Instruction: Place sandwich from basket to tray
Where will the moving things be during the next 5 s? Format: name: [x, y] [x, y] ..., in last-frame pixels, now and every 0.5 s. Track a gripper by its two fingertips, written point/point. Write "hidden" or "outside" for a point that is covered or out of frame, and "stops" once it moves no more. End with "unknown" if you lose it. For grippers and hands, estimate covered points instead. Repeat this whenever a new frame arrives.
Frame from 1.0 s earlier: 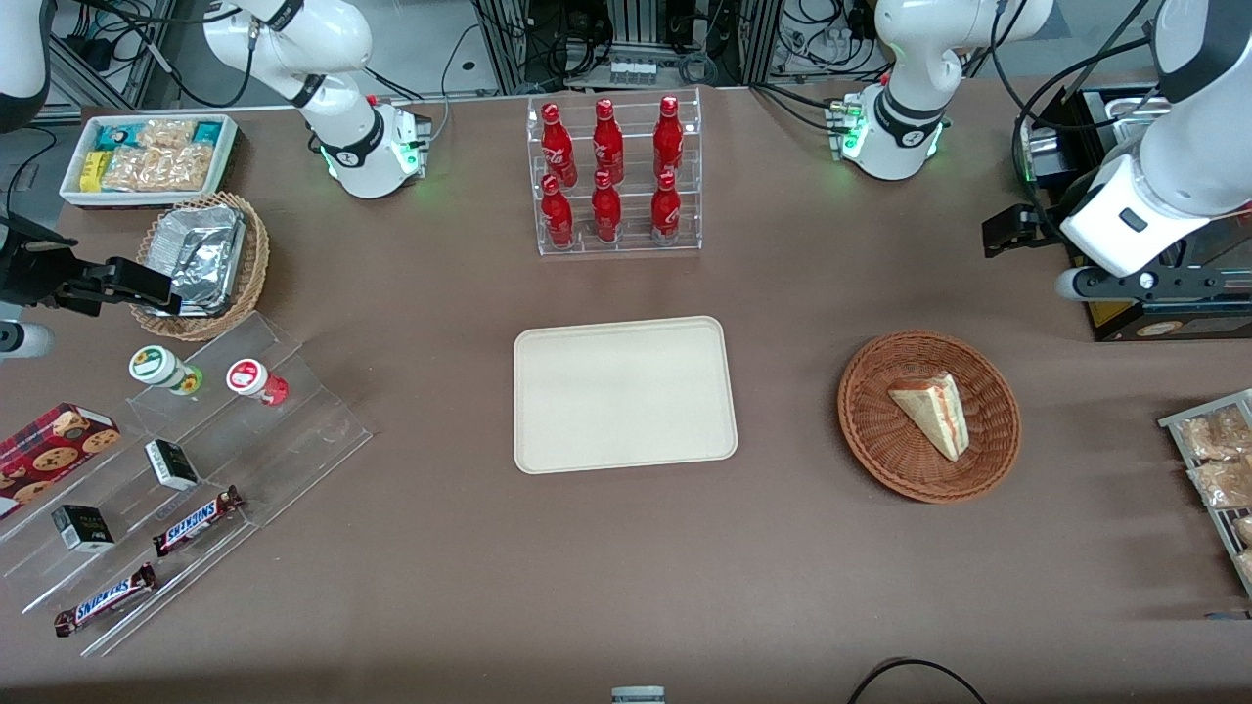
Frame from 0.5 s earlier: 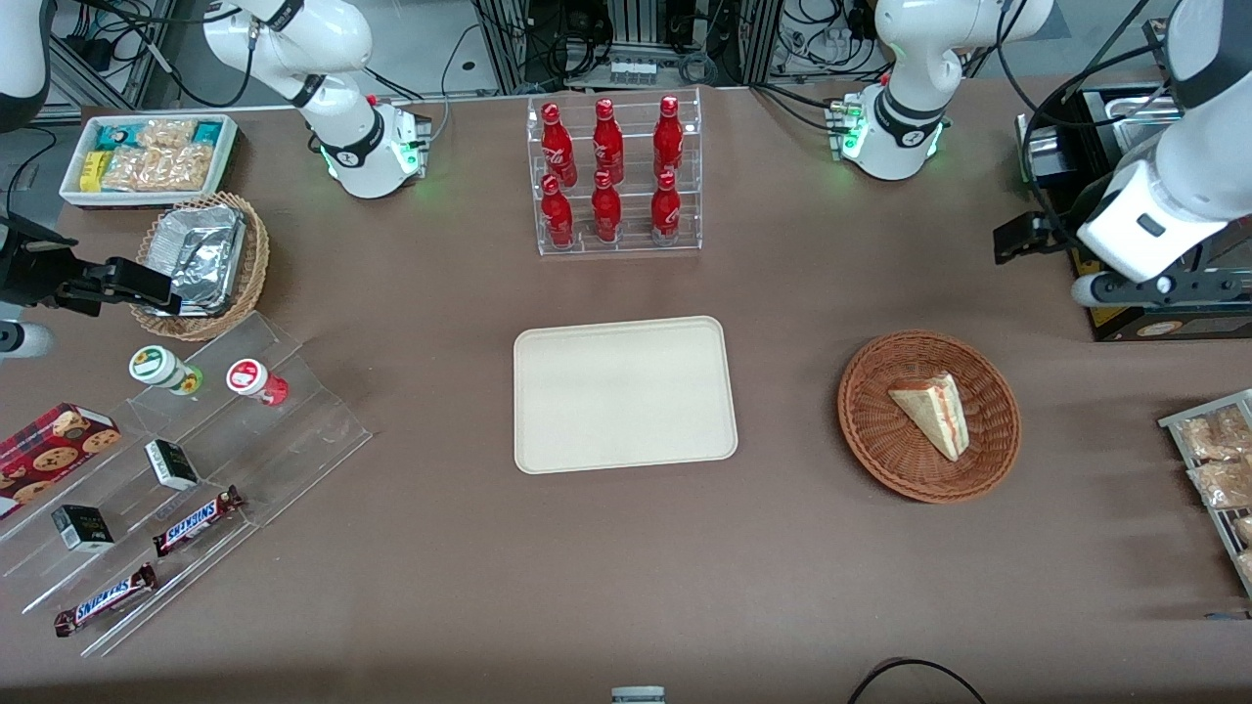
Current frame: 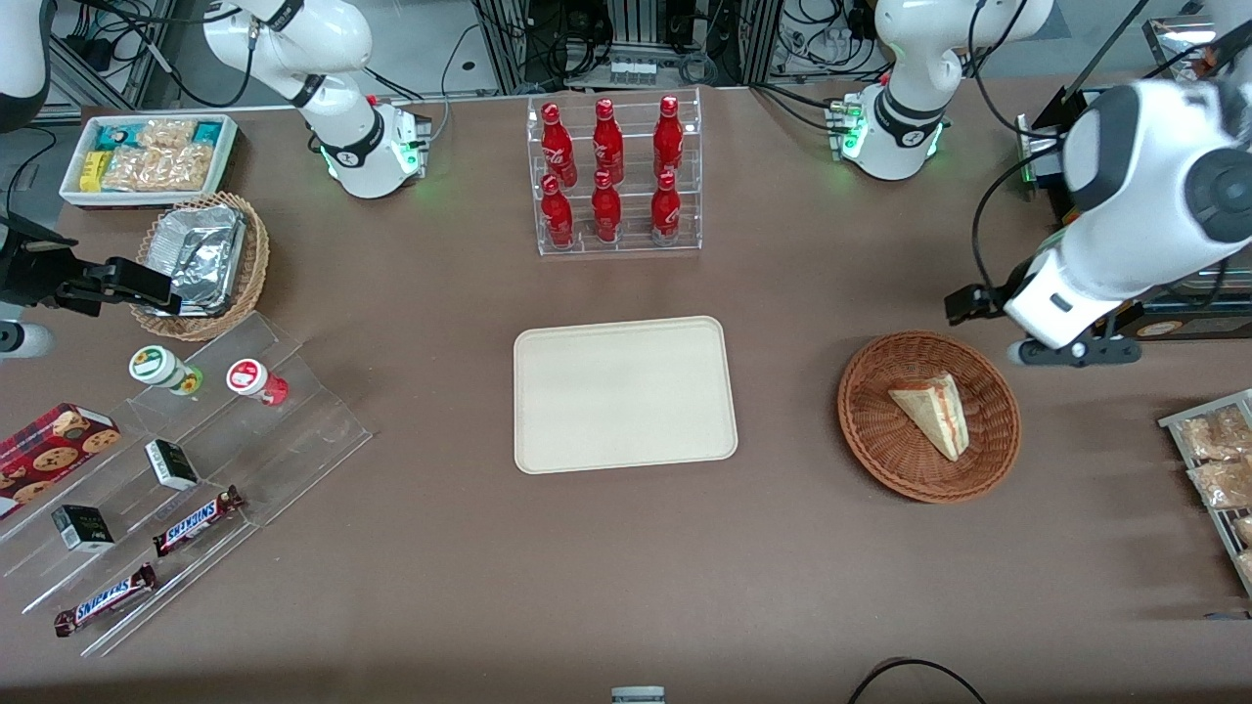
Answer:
triangular sandwich: [933, 415] [933, 415] [933, 415] [933, 415] [933, 415] [931, 414] [875, 408] [765, 399] [670, 389] [639, 384] [644, 387]
gripper: [958, 316]/[1027, 314] [932, 351]/[993, 349] [936, 382]/[984, 357] [928, 400]/[968, 367] [921, 404]/[958, 373] [932, 394]/[946, 384] [881, 383]/[890, 379] [761, 362]/[770, 360] [664, 356]/[673, 355] [639, 357]/[647, 356] [641, 360]/[654, 358]

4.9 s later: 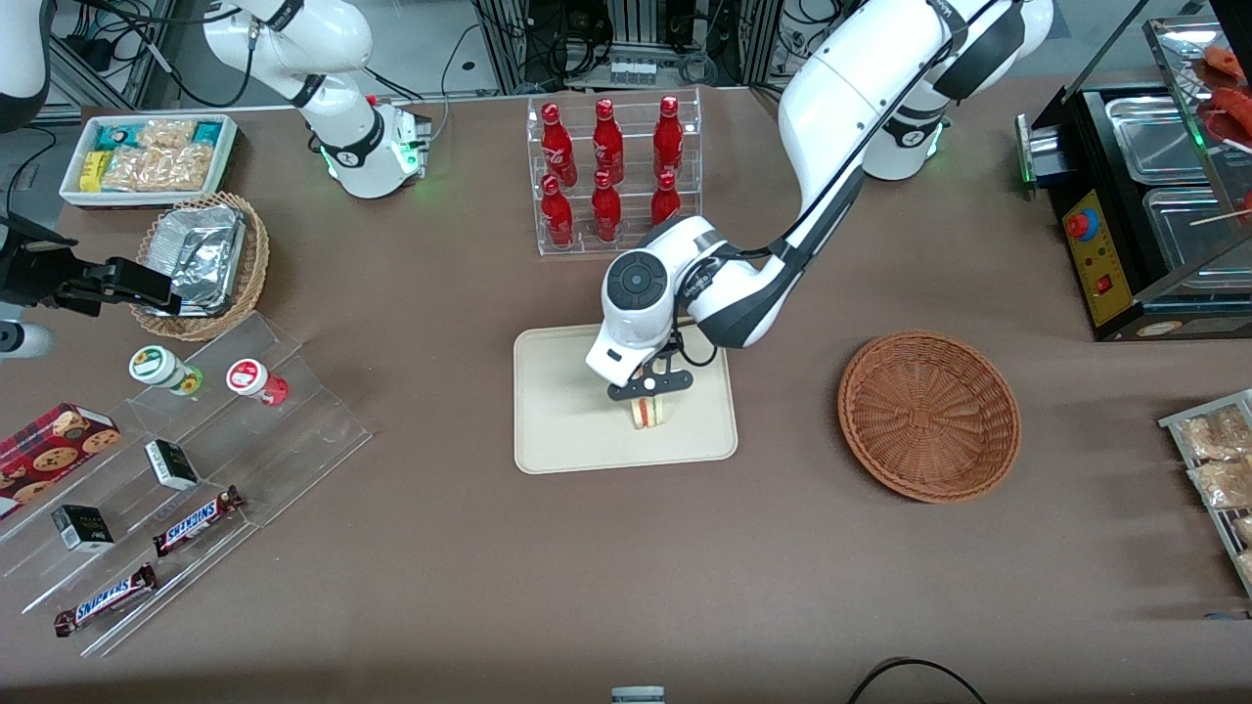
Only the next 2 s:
gripper: [642, 360]/[652, 358] [618, 369]/[665, 359] [694, 383]/[754, 368] [774, 385]/[839, 376] [830, 363]/[898, 358]

